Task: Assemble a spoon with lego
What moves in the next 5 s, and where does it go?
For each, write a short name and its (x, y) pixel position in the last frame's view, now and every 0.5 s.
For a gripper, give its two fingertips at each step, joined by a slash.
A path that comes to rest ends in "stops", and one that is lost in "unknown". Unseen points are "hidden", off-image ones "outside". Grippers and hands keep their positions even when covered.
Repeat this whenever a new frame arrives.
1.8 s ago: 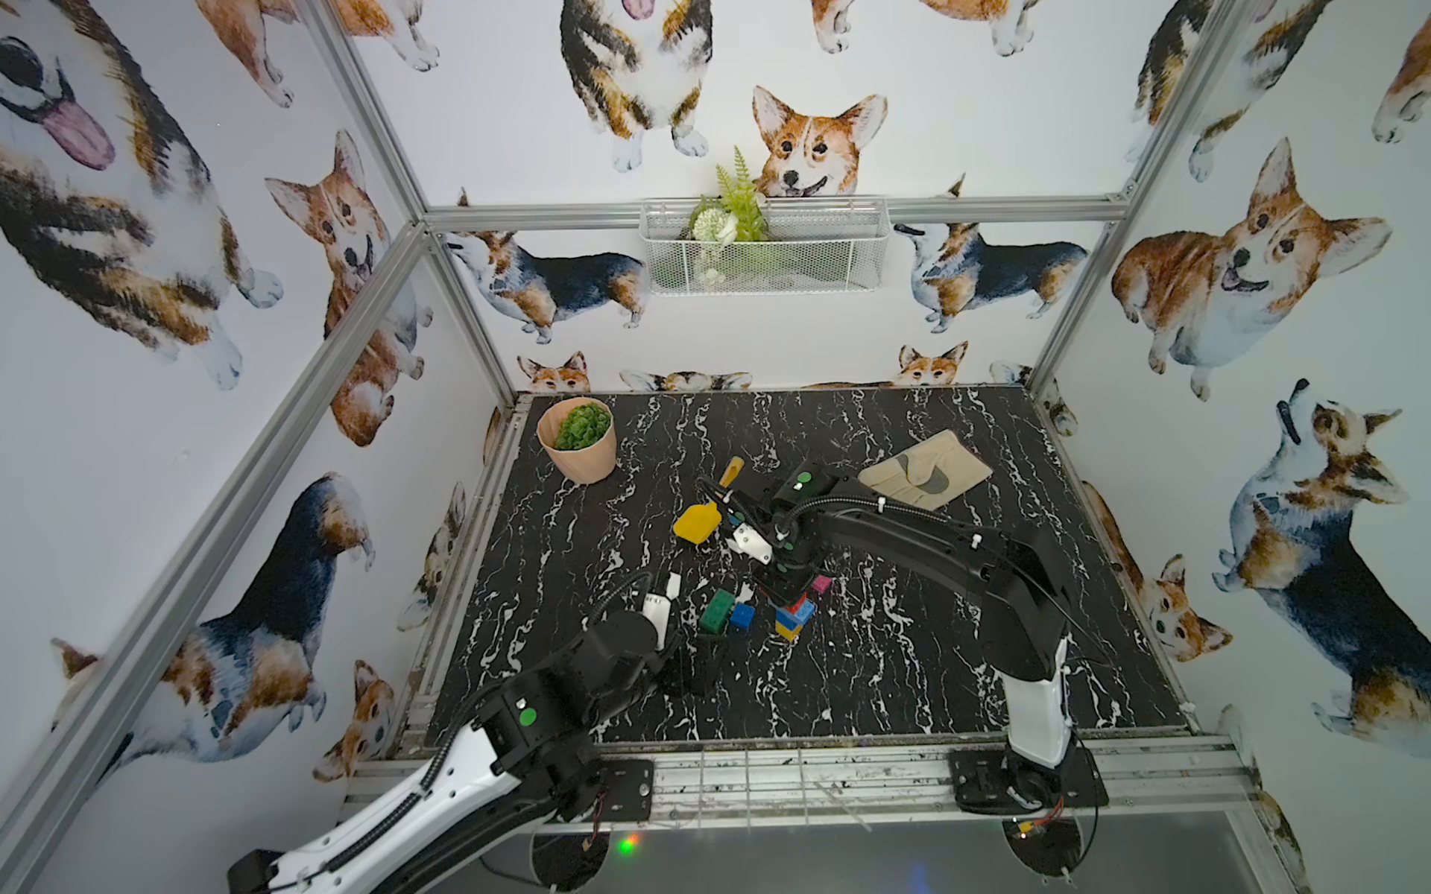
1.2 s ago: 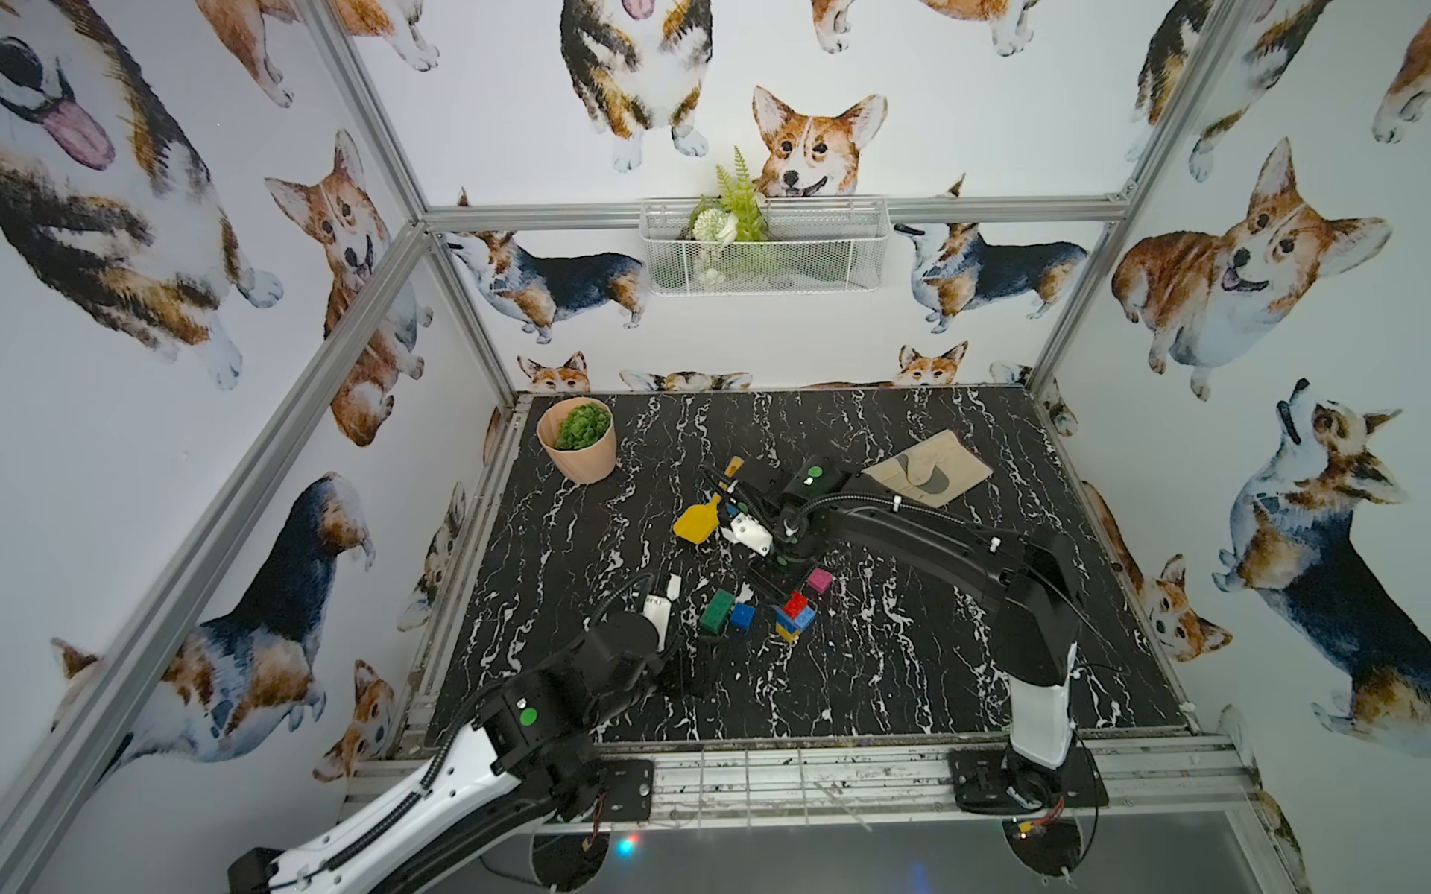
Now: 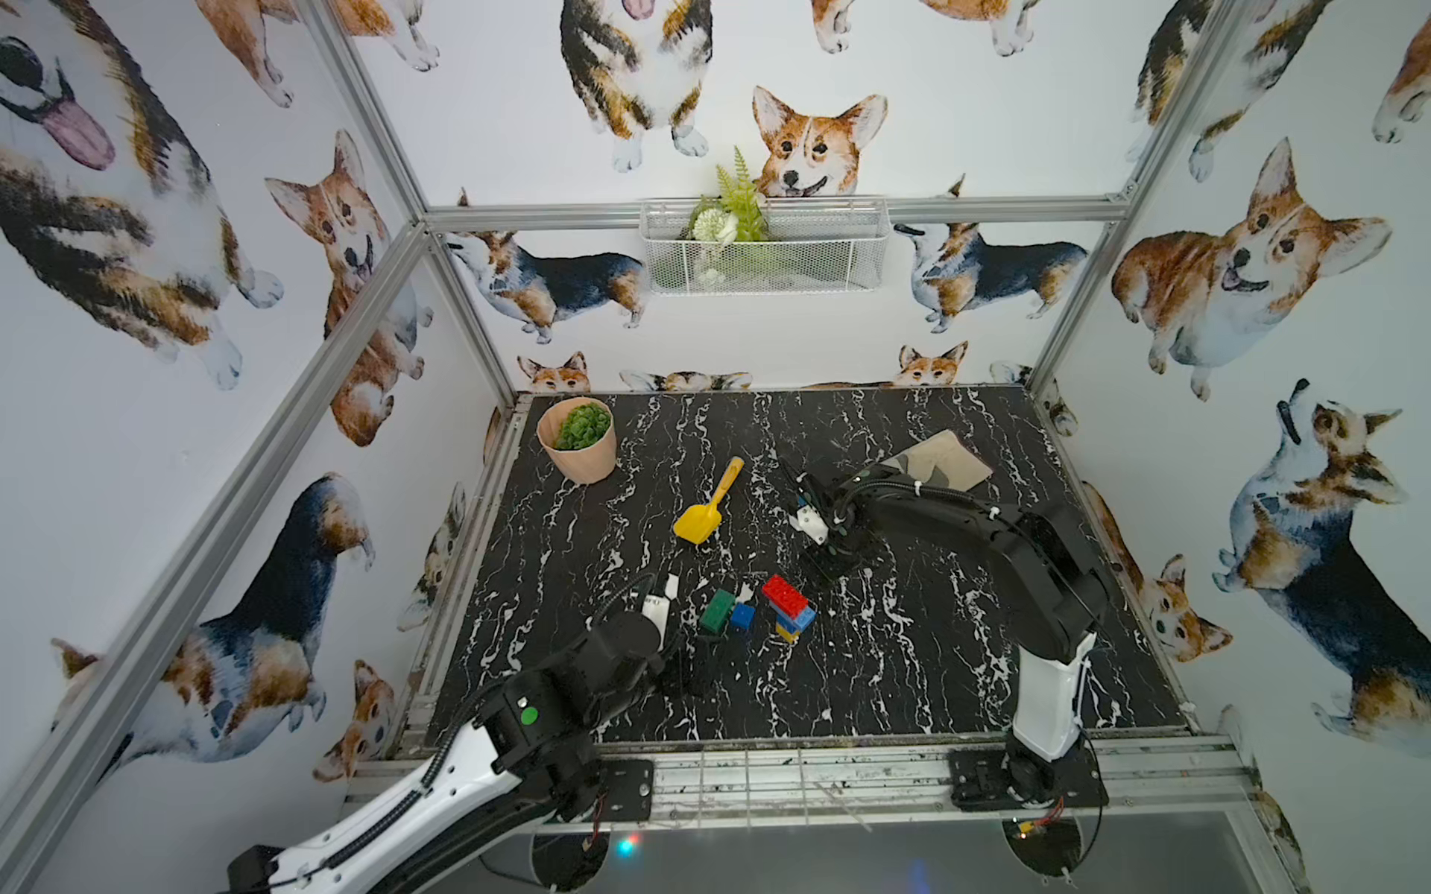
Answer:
left gripper: (707, 662)/(700, 691) (707, 662)/(700, 691) (710, 659)/(703, 690) (726, 647)/(719, 679) (759, 618)/(753, 654) (767, 603)/(762, 641) stops
right gripper: (805, 588)/(836, 574) (809, 586)/(832, 574) (812, 582)/(834, 571) (822, 586)/(844, 574) (828, 615)/(849, 602) (816, 623)/(836, 609) (810, 621)/(830, 608) stops

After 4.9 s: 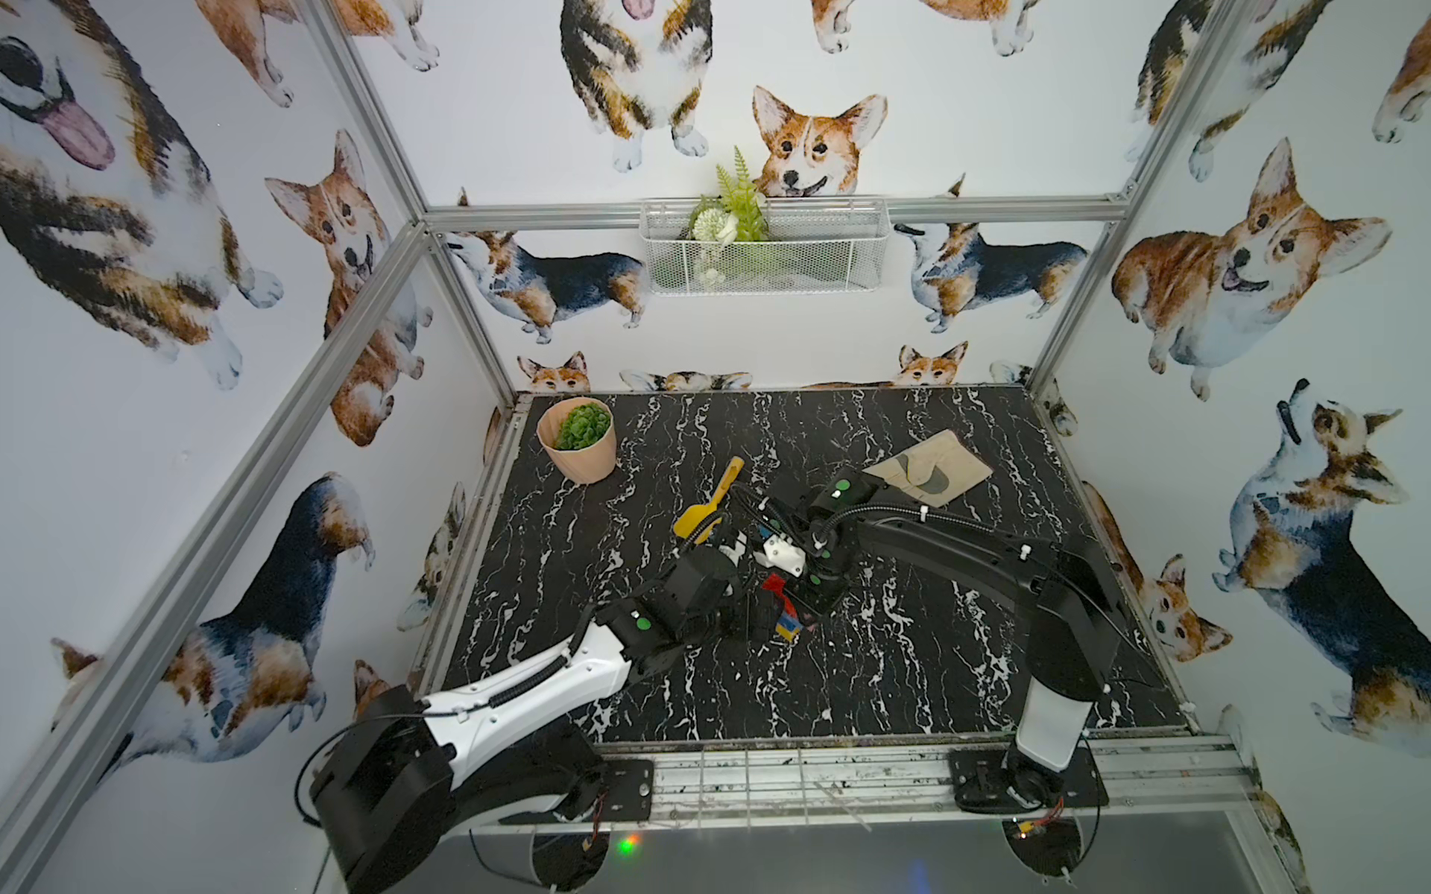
left gripper: (774, 601)/(769, 639) (776, 597)/(771, 633) (780, 595)/(776, 626) (780, 595)/(776, 626) (780, 595)/(776, 626) (778, 595)/(774, 626) (778, 593)/(774, 628) (757, 587)/(752, 623) (726, 586)/(722, 621) (731, 590)/(720, 624) (735, 601)/(700, 609)
right gripper: (801, 617)/(821, 603) (798, 615)/(818, 601) (798, 612)/(818, 599) (798, 610)/(818, 597) (796, 610)/(816, 597) (796, 610)/(816, 597) (794, 612)/(816, 598) (800, 586)/(828, 574) (826, 567)/(853, 557) (843, 561)/(870, 554) (848, 561)/(875, 556)

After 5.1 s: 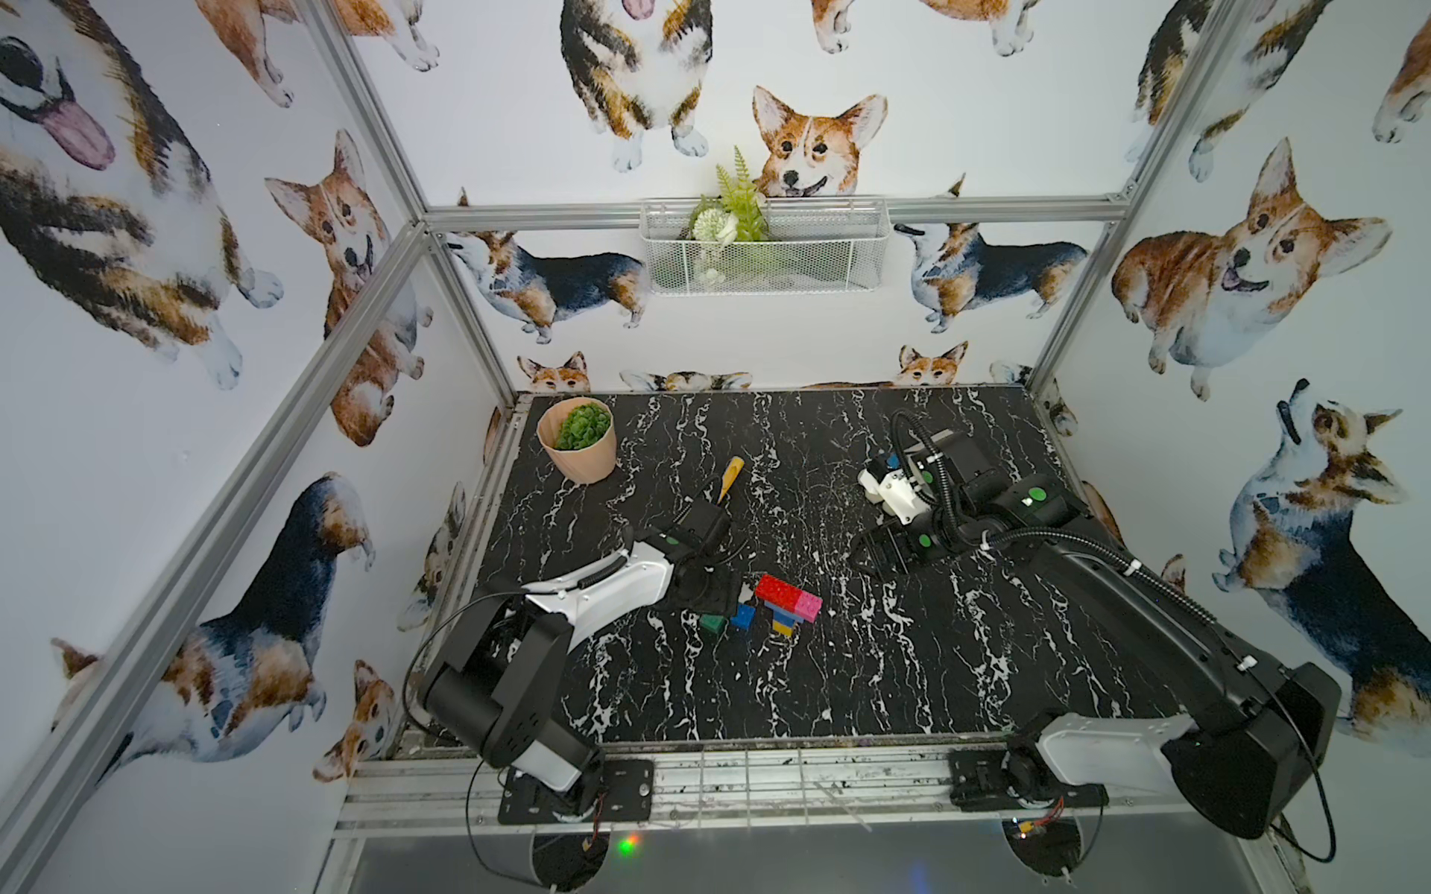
green lego brick: (715, 610) (711, 610) (705, 611) (698, 621) (699, 631) (720, 621) (736, 612) hidden (705, 591) stops
left gripper: (736, 603)/(695, 606) (727, 608)/(695, 606) (720, 611)/(691, 609) (713, 621)/(684, 619) (713, 629)/(685, 631) (728, 615)/(705, 629) (749, 600)/(727, 617) (763, 590)/(736, 607) (751, 570)/(714, 587) (720, 564)/(691, 582) (710, 567)/(694, 589)
right gripper: (850, 561)/(876, 557) (852, 563)/(879, 559) (850, 567)/(877, 563) (848, 572)/(875, 567) (852, 578)/(879, 576) (857, 588)/(884, 591) (864, 588)/(889, 598) stops

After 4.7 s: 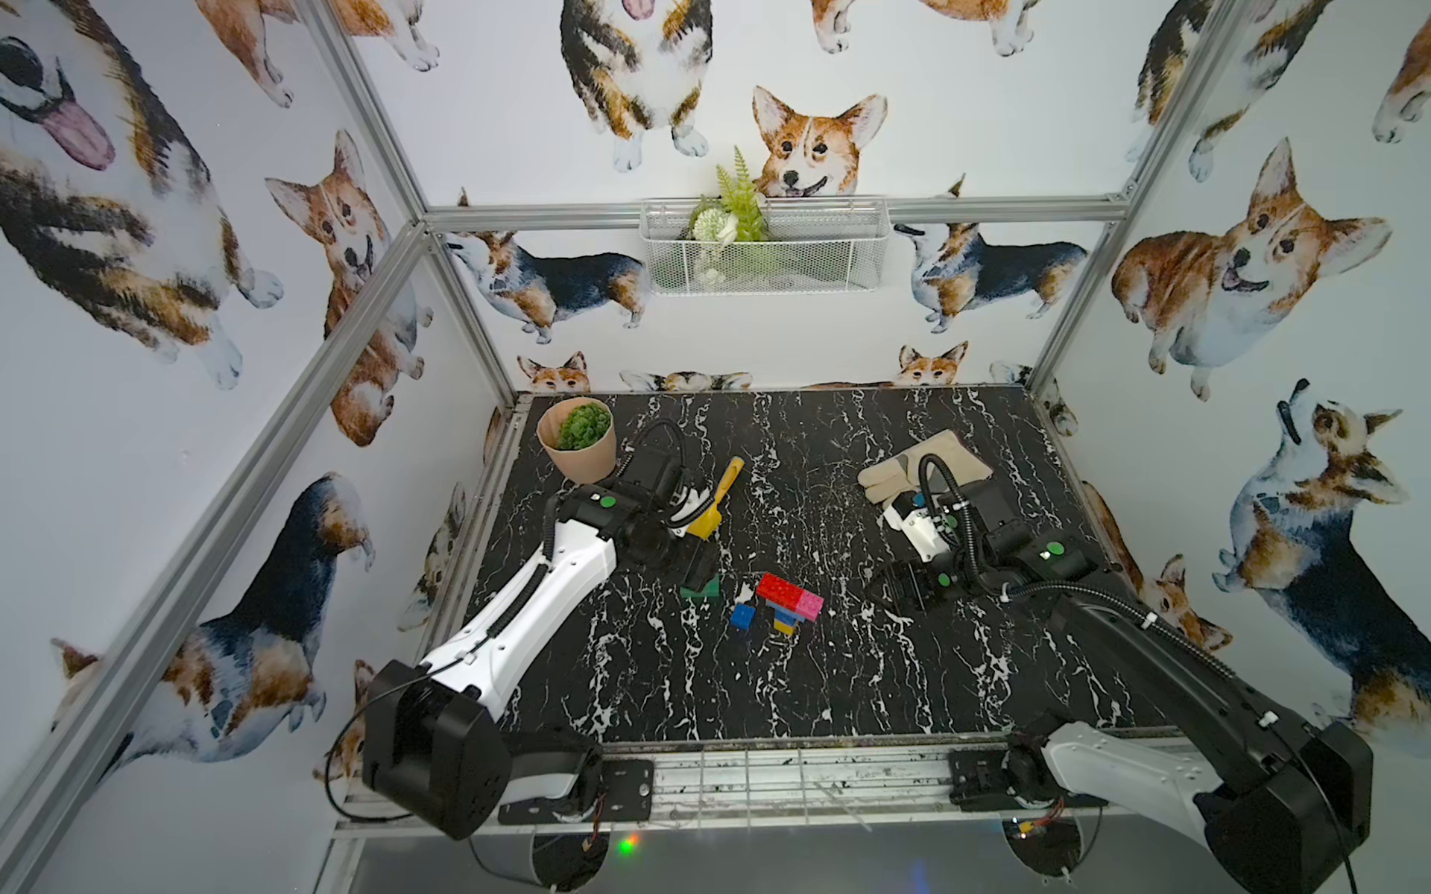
green lego brick: (700, 586) (700, 586) (700, 586) (698, 587) (691, 575) (738, 592) (781, 599) (787, 595) stops
left gripper: (713, 572)/(689, 588) (708, 566)/(696, 591) (705, 571)/(697, 594) (703, 576)/(696, 595) (695, 564)/(688, 582) (744, 580)/(733, 598) (788, 587)/(775, 605) (794, 583)/(780, 601) stops

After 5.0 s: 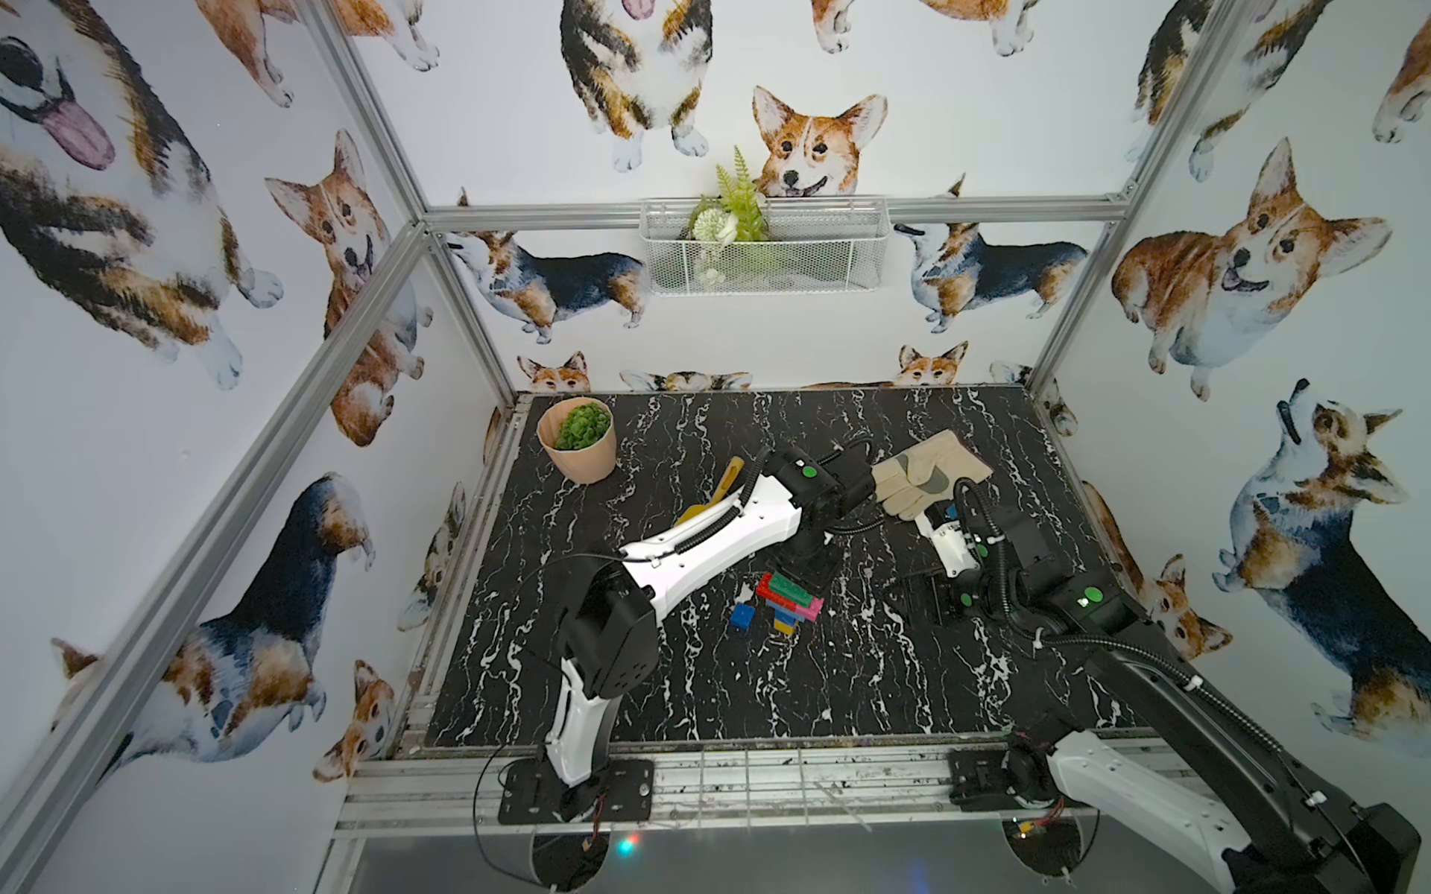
left gripper: (798, 579)/(785, 597) (795, 580)/(782, 598) (794, 581)/(780, 599) (794, 582)/(780, 599) (794, 583)/(780, 600) (796, 582)/(781, 600) (803, 573)/(782, 590) (803, 553)/(770, 568) (758, 582)/(726, 602) (745, 608)/(716, 632) (757, 614)/(725, 631)

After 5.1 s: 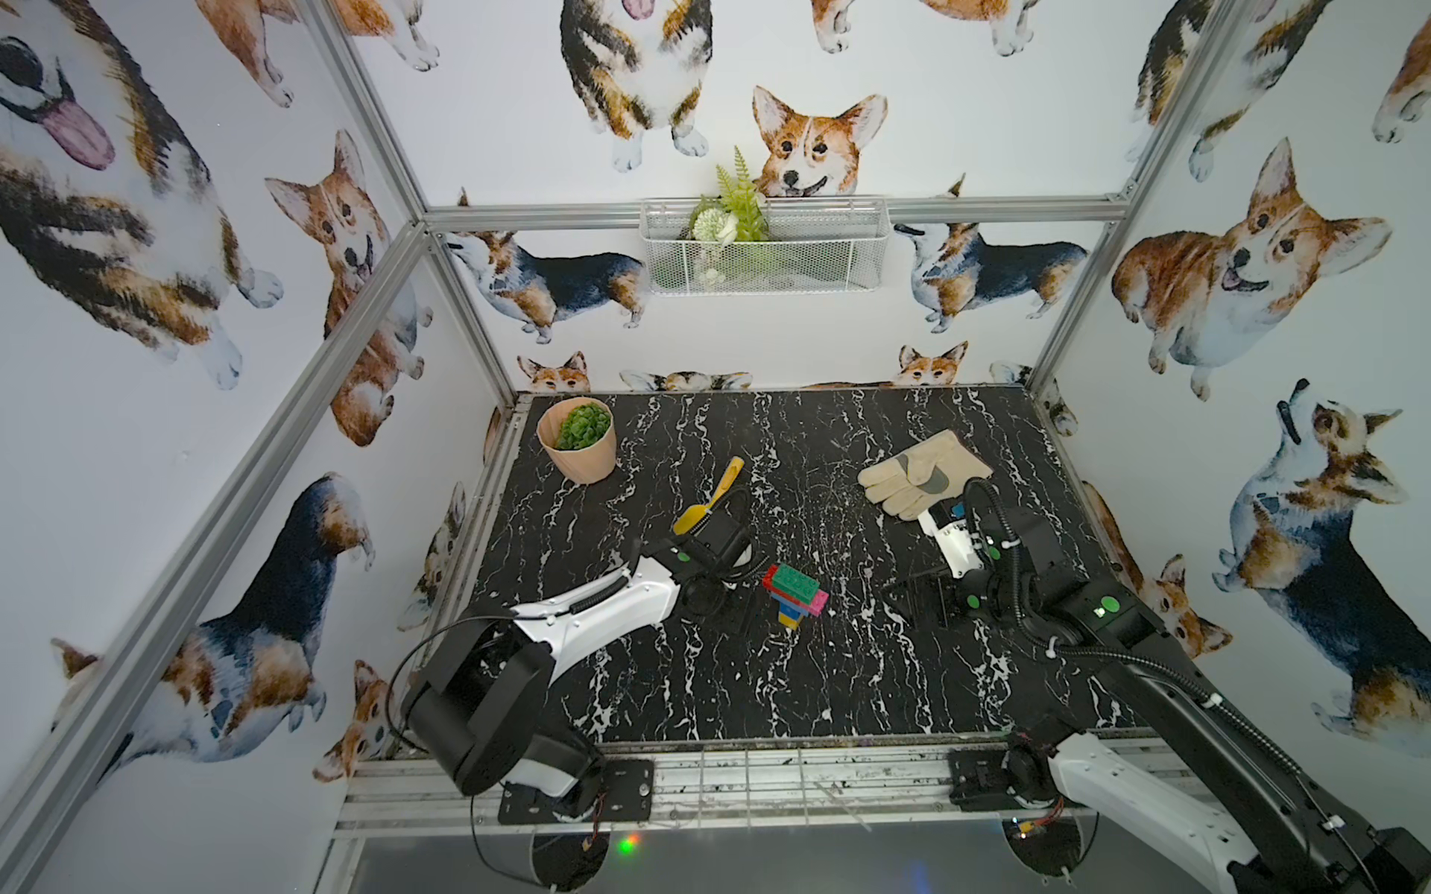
left gripper: (758, 615)/(724, 630) (758, 616)/(724, 627) (758, 617)/(724, 624) (753, 616)/(729, 618) (750, 614)/(728, 614) (743, 609)/(720, 610) (733, 595)/(712, 600) (747, 584)/(728, 595) (799, 582)/(781, 595) stops

